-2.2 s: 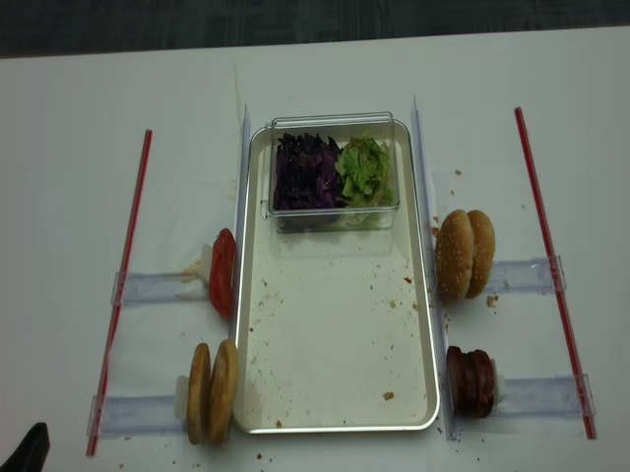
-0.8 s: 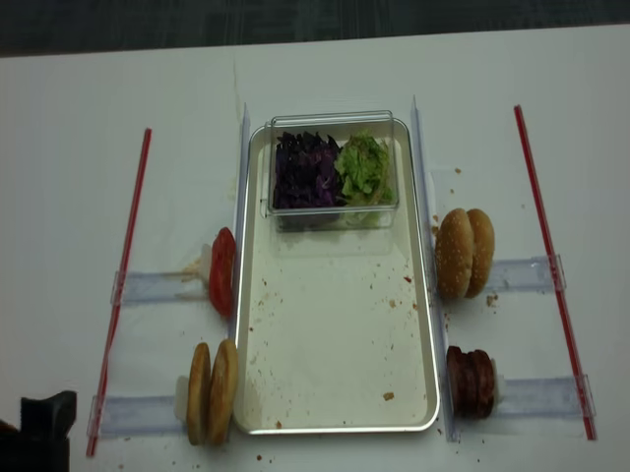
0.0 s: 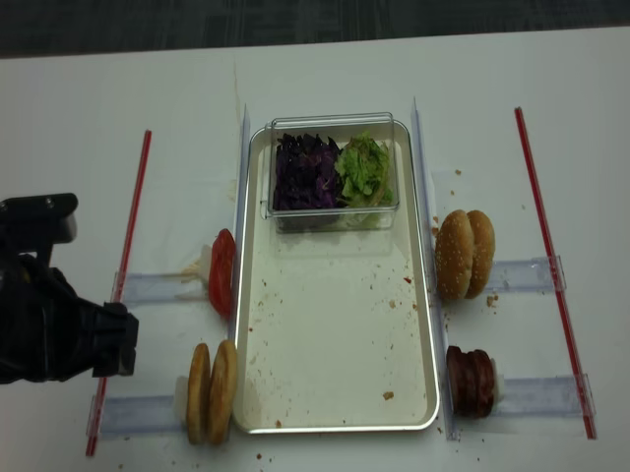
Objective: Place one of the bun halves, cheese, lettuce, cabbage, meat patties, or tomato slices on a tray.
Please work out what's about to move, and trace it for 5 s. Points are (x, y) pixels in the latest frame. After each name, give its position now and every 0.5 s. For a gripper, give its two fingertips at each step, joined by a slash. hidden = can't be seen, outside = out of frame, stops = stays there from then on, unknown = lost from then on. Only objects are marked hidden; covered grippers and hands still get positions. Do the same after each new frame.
black robot gripper: (120, 373)/(131, 373) (120, 359)/(133, 359) (130, 362)/(147, 364) (176, 399)/(195, 397) (222, 436)/(244, 431) (244, 454)/(266, 451) (254, 426)/(277, 421) (239, 407)/(264, 403) (230, 411)/(260, 410) (220, 406)/(253, 405) (212, 403)/(246, 402)

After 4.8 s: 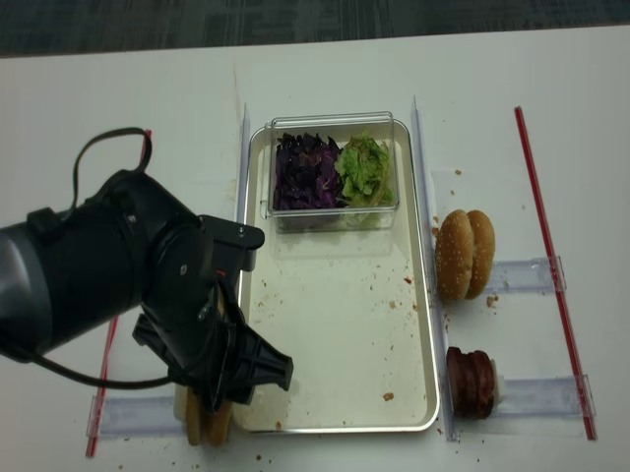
plain bun half with pale cut face: (223, 391) (223, 391) (219, 391) (216, 391) (215, 390) (221, 379) (237, 361) (273, 347) (308, 334) (322, 318) (327, 315)
plain golden bun half: (199, 393) (199, 393) (199, 393) (199, 393) (200, 393) (204, 394) (211, 394) (215, 395) (219, 395) stops
black robot gripper: (213, 403)/(247, 402) (210, 401)/(243, 400) (208, 398)/(234, 397) (208, 397)/(227, 396) (208, 395)/(224, 394) (212, 382)/(228, 381) (230, 360)/(245, 358) (263, 347)/(278, 346) (296, 334)/(310, 334) (305, 315)/(318, 315) (309, 310)/(322, 308)

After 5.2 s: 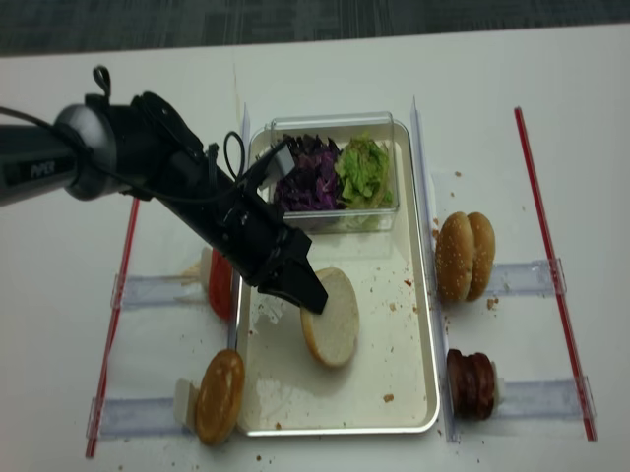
plain bun half with pale cut face: (330, 317) (315, 301) (318, 301) (319, 301) (319, 301) (318, 302) (316, 302) (314, 301) (317, 303) (322, 315) (322, 315)
black robot gripper: (311, 311)/(324, 309) (295, 295)/(308, 293) (298, 296)/(311, 292) (299, 297)/(312, 292) (296, 295)/(316, 290) (292, 294)/(320, 287) (288, 293)/(325, 285) (284, 289)/(330, 282) (283, 276)/(331, 278) (268, 245)/(318, 266) (229, 181)/(284, 217)

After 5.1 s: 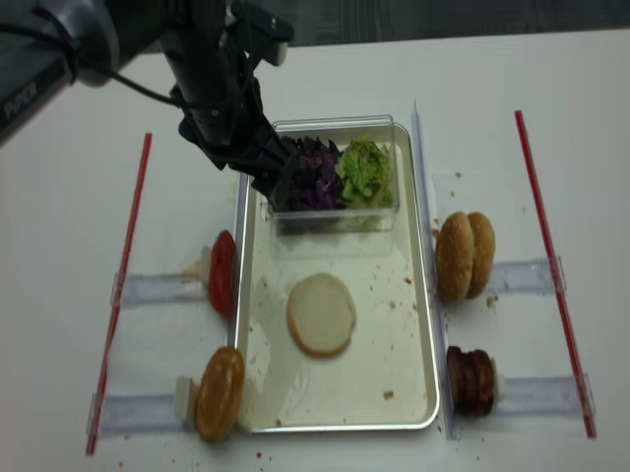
black robot gripper: (222, 171)/(279, 209) (176, 158)/(239, 189) (114, 147)/(183, 163) (79, 150)/(150, 160) (66, 185)/(138, 193) (44, 273)/(118, 266) (22, 360)/(98, 340) (3, 431)/(77, 403) (0, 439)/(65, 419) (0, 443)/(62, 426) (0, 443)/(61, 426)

